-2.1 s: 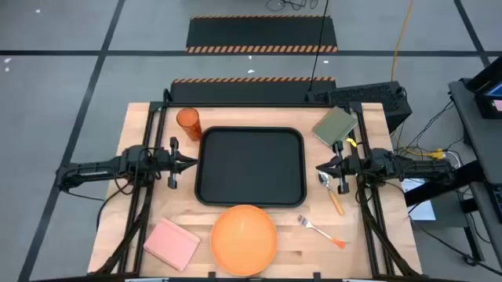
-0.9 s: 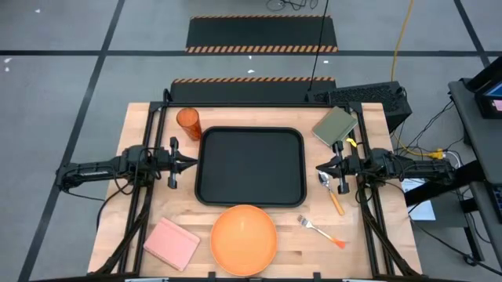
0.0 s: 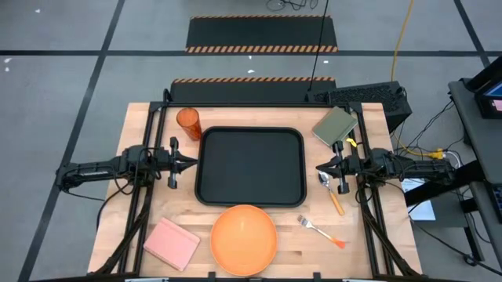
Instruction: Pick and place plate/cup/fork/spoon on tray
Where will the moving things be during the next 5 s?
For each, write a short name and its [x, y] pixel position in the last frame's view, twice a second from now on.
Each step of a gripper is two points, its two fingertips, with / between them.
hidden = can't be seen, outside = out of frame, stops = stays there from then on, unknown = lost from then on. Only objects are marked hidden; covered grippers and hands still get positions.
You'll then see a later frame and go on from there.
robot's left gripper: [197, 161]/[197, 162] [197, 161]/[197, 162] [197, 161]/[197, 162] [197, 161]/[197, 162] [197, 161]/[197, 162] [197, 158]/[197, 159] [197, 155]/[197, 157] [197, 155]/[197, 157] [194, 152]/[195, 153] [198, 144]/[198, 145] [206, 139]/[207, 140]
robot's right gripper: [316, 168]/[316, 168] [316, 168]/[316, 168] [316, 168]/[316, 168] [316, 168]/[316, 168] [321, 164]/[321, 164] [327, 155]/[327, 155] [316, 141]/[316, 141] [295, 138]/[295, 138] [281, 154]/[281, 154] stops

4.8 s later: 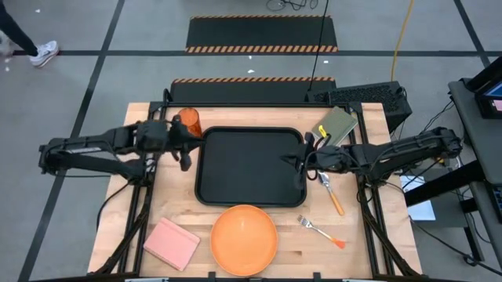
translucent orange cup: [190, 124] [190, 124] [190, 124] [190, 124] [190, 124] [190, 124] [191, 124] [198, 126] [209, 132] [214, 132] [213, 132]
robot's left gripper: [206, 139]/[206, 141] [199, 128]/[201, 132] [191, 118]/[198, 126] [190, 118]/[198, 127] [191, 121]/[196, 127] [192, 124]/[194, 128] [194, 129]/[194, 129] [199, 132]/[199, 132] [207, 142]/[207, 142] [212, 138]/[212, 138] [210, 138]/[211, 139]

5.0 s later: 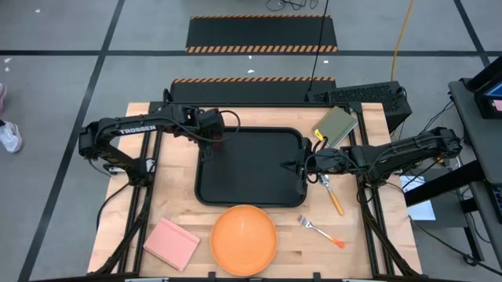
robot's left gripper: [210, 138]/[211, 139] [209, 136]/[210, 137] [214, 137]/[214, 138] [214, 138]/[214, 141] [213, 137]/[214, 141] [212, 134]/[213, 137] [210, 135]/[210, 136] [211, 137]/[211, 138] [210, 132]/[211, 137] [207, 128]/[210, 135] [206, 142]/[209, 149]
robot's right gripper: [280, 164]/[280, 164] [280, 164]/[280, 164] [280, 164]/[280, 164] [280, 164]/[280, 164] [280, 164]/[280, 164] [280, 164]/[280, 164] [280, 164]/[280, 164] [280, 164]/[280, 164] [280, 164]/[280, 164] [280, 164]/[280, 164] [280, 175]/[280, 175]

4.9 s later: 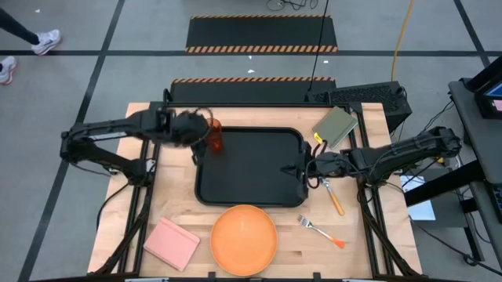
orange plate: [244, 240] [244, 240] [244, 240] [244, 240] [244, 240] [245, 238] [246, 234] [248, 232] [251, 231] [276, 196] [284, 180]
robot's left gripper: [206, 136]/[209, 143] [219, 172]/[221, 180] [229, 180]/[231, 188] [232, 182]/[233, 191] [232, 180]/[234, 188] [233, 174]/[235, 183] [233, 174]/[235, 183] [233, 174]/[235, 183] [231, 174]/[233, 182] [231, 175]/[234, 182] [241, 192]/[243, 200]
robot's right gripper: [280, 169]/[280, 169] [276, 217]/[275, 211] [281, 260]/[275, 250] [276, 257]/[270, 248] [275, 254]/[269, 247] [275, 249]/[273, 247] [274, 248]/[274, 248] [272, 253]/[272, 253] [280, 253]/[280, 253] [303, 226]/[303, 226] [305, 211]/[305, 211]

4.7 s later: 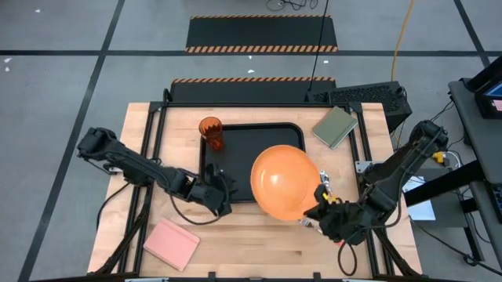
orange plate: [285, 183] [283, 178] [280, 173] [277, 173] [270, 171] [259, 169] [251, 169] stops
robot's left gripper: [236, 181]/[238, 189] [242, 197]/[243, 205] [240, 202]/[242, 209] [239, 205]/[239, 212] [237, 206]/[237, 213] [229, 209]/[229, 218] [223, 214]/[223, 223] [224, 212]/[224, 221] stops
robot's right gripper: [306, 215]/[306, 215] [304, 208]/[304, 208] [300, 204]/[300, 204] [299, 204]/[299, 204] [290, 203]/[290, 203] [271, 198]/[271, 198] [260, 197]/[260, 197] [261, 194]/[261, 194] [258, 194]/[258, 194] stops

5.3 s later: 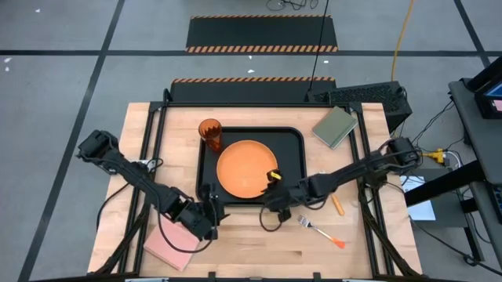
fork with orange handle: [322, 232] [322, 232] [322, 232] [322, 232] [322, 232] [321, 232] [320, 233] [319, 233] [306, 217] [292, 201] [278, 185]
robot's left gripper: [229, 205]/[230, 213] [237, 199]/[237, 208] [238, 212]/[238, 220] [235, 220]/[235, 229] [232, 224]/[232, 233] [232, 224]/[232, 233] [232, 224]/[232, 233] [233, 223]/[233, 232] [235, 220]/[235, 229] [237, 219]/[235, 228] [231, 205]/[230, 214]
robot's right gripper: [262, 198]/[261, 191] [283, 206]/[284, 197] [303, 230]/[305, 221] [313, 241]/[316, 233] [315, 238]/[317, 229] [317, 235]/[319, 227] [317, 230]/[317, 228] [315, 230]/[315, 230] [302, 225]/[302, 225] [287, 196]/[287, 196] [275, 182]/[275, 182]

